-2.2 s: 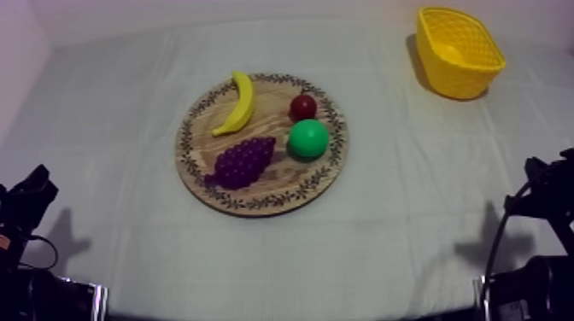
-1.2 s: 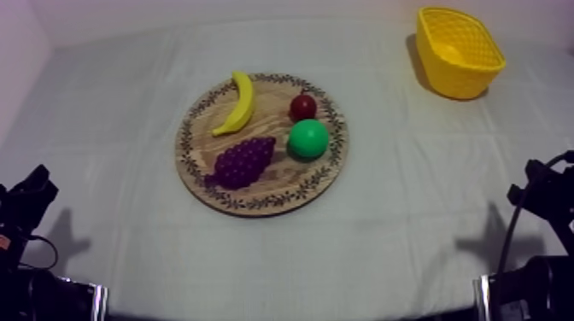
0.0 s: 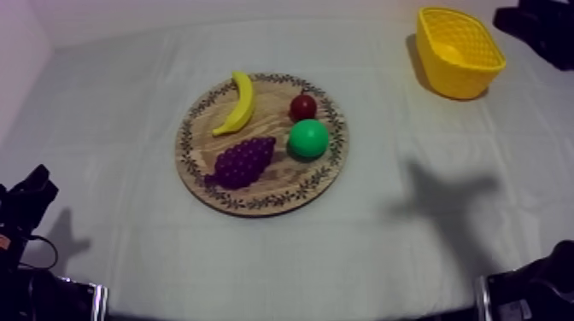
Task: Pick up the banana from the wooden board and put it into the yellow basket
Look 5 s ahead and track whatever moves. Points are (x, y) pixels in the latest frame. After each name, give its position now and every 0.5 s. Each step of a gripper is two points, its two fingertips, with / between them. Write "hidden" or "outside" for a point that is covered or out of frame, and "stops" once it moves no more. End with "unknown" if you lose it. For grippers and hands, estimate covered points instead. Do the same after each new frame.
yellow banana: (239, 105) (239, 105) (239, 105) (239, 105) (239, 105) (239, 105) (239, 105) (239, 105) (240, 105) (242, 99) (271, 43)
red cherry: (303, 107) (303, 107) (303, 107) (303, 107) (303, 107) (303, 107) (303, 107) (303, 107) (307, 106) (329, 99) (380, 89)
robot's right gripper: (497, 20)/(498, 21) (386, 14)/(387, 14) (294, 36)/(296, 36) (273, 71)/(276, 71) (245, 80)/(287, 74) (242, 73)/(280, 68) (235, 98)/(269, 95) (236, 100)/(267, 97) (230, 99)/(259, 96) (242, 99)/(261, 96) (249, 46)/(270, 44)

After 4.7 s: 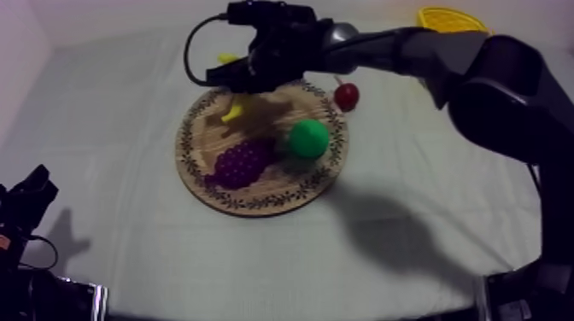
yellow banana: (238, 88) (292, 13) hidden hidden (459, 38) (452, 35) (457, 31) (452, 54) stops
red cherry: (346, 95) (403, 84) (426, 88) (420, 96) (415, 104) (413, 100) (413, 96) (413, 101) stops
robot's right gripper: (237, 86)/(256, 83) (282, 4)/(303, 3) outside outside (453, 26)/(468, 28) (444, 30)/(460, 33) (453, 20)/(470, 26) (460, 26)/(473, 31) (492, 33)/(492, 33) (521, 84)/(521, 84) (525, 154)/(526, 154)

